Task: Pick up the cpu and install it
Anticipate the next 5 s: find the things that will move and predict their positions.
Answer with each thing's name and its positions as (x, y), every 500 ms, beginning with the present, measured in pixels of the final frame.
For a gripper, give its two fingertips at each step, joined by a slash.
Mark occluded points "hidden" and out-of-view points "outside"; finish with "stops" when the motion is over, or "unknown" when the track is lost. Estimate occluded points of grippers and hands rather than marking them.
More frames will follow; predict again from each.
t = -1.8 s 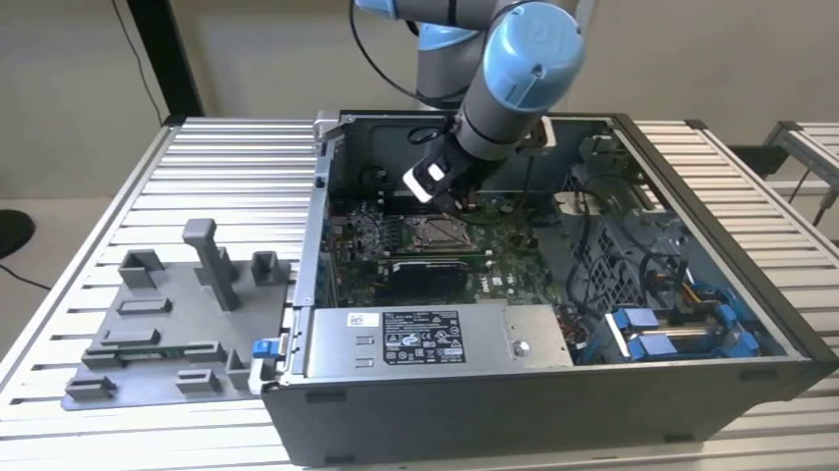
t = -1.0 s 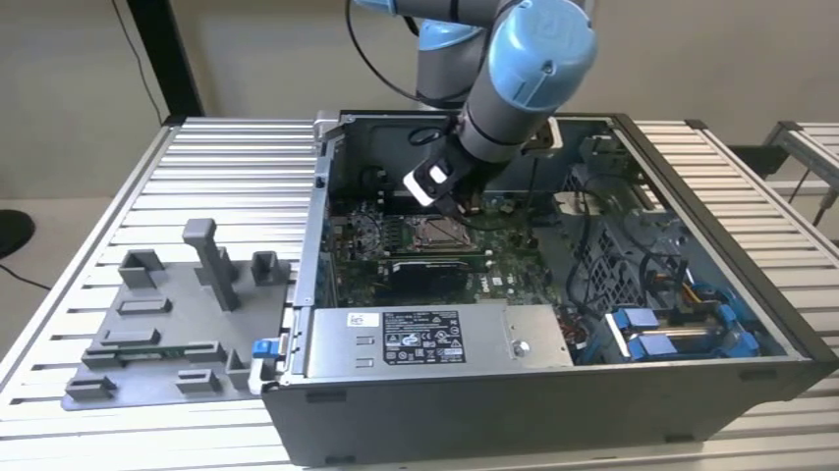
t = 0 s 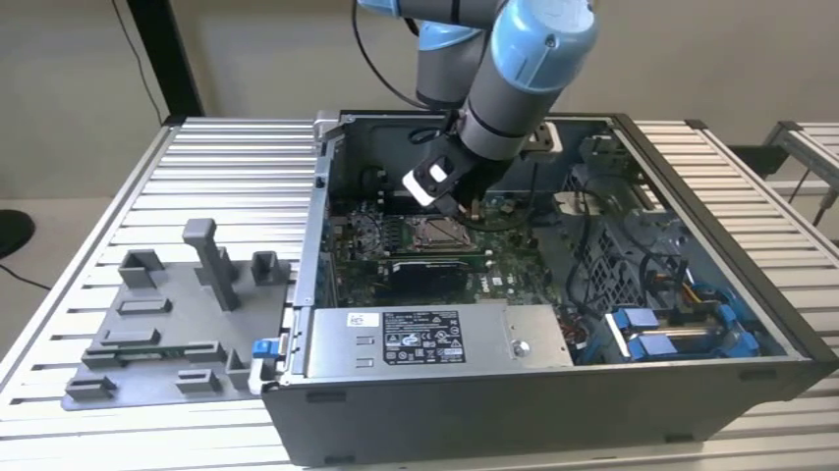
gripper: (447, 210)/(447, 210) (447, 219)/(447, 219) (447, 224)/(447, 224) (449, 222)/(449, 222) (451, 231)/(451, 231) (451, 231)/(451, 231) (451, 231)/(451, 231) (451, 231)/(451, 231) (451, 230)/(451, 230) (451, 224)/(451, 224) (451, 220)/(451, 220)

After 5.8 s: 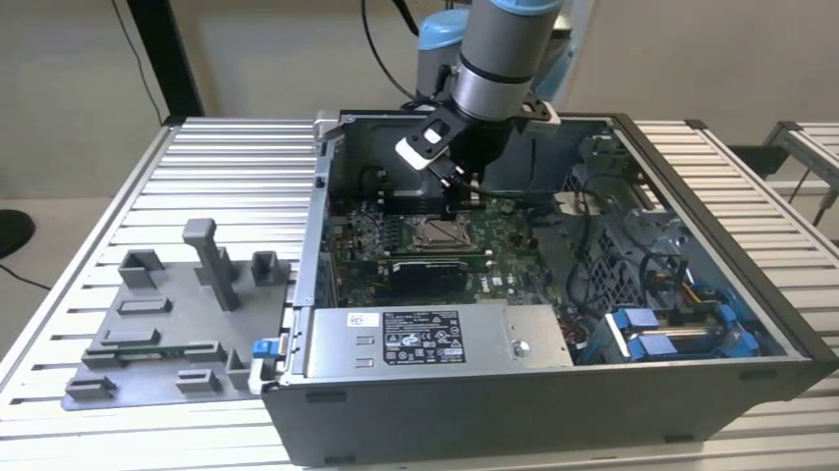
gripper: (447, 218)/(447, 218) (443, 218)/(443, 218) (439, 218)/(439, 218) (435, 220)/(435, 220) (432, 222)/(432, 222) (428, 224)/(428, 224) (426, 227)/(426, 227) stops

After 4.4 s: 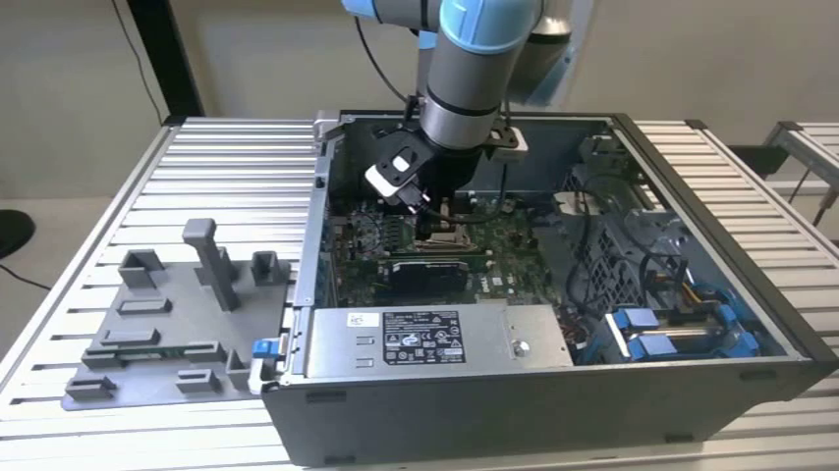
gripper: (421, 237)/(421, 237) (421, 233)/(421, 233) (422, 224)/(422, 224) (423, 212)/(423, 212) (427, 215)/(427, 215) (440, 221)/(440, 221) (443, 224)/(443, 224) (440, 223)/(440, 223) (436, 224)/(436, 224) stops

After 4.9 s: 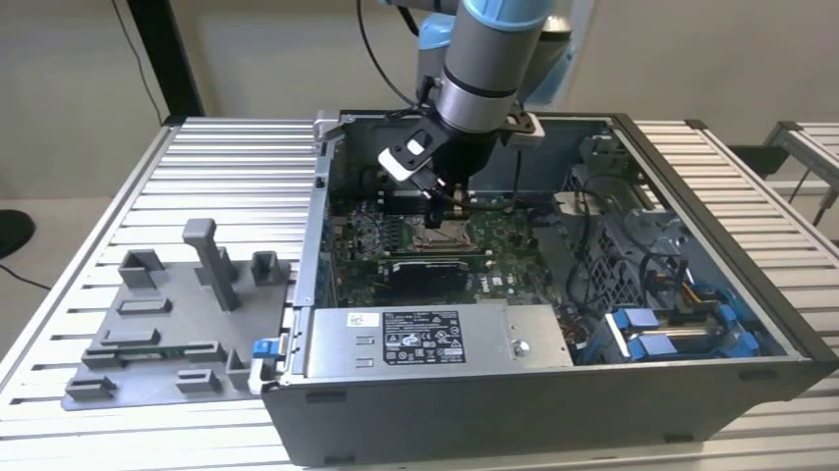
metal CPU socket lever: (421, 208) (421, 210) (421, 213) (419, 217) (417, 221) (415, 224) (414, 227) (413, 228) stops
gripper: (431, 226)/(431, 226) (428, 230)/(428, 230) (424, 233)/(424, 233) (421, 237)/(421, 237) (419, 241)/(419, 241) (416, 243)/(416, 243) (414, 245)/(414, 245) (413, 246)/(413, 246) (411, 244)/(411, 244) stops

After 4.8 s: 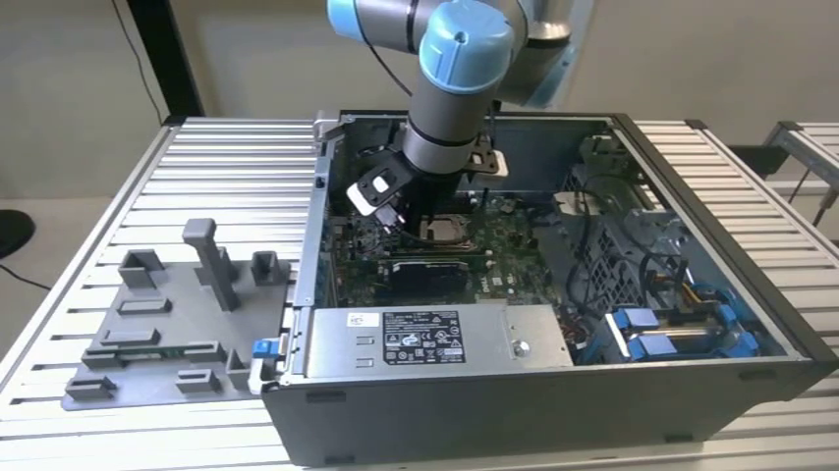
gripper: (406, 245)/(406, 245) (405, 247)/(405, 247) (404, 248)/(404, 248) (404, 252)/(404, 252) (403, 249)/(403, 249) (404, 240)/(404, 240) (406, 233)/(406, 233) (409, 241)/(409, 241) (419, 248)/(419, 248) (432, 248)/(432, 248) (437, 245)/(437, 245)

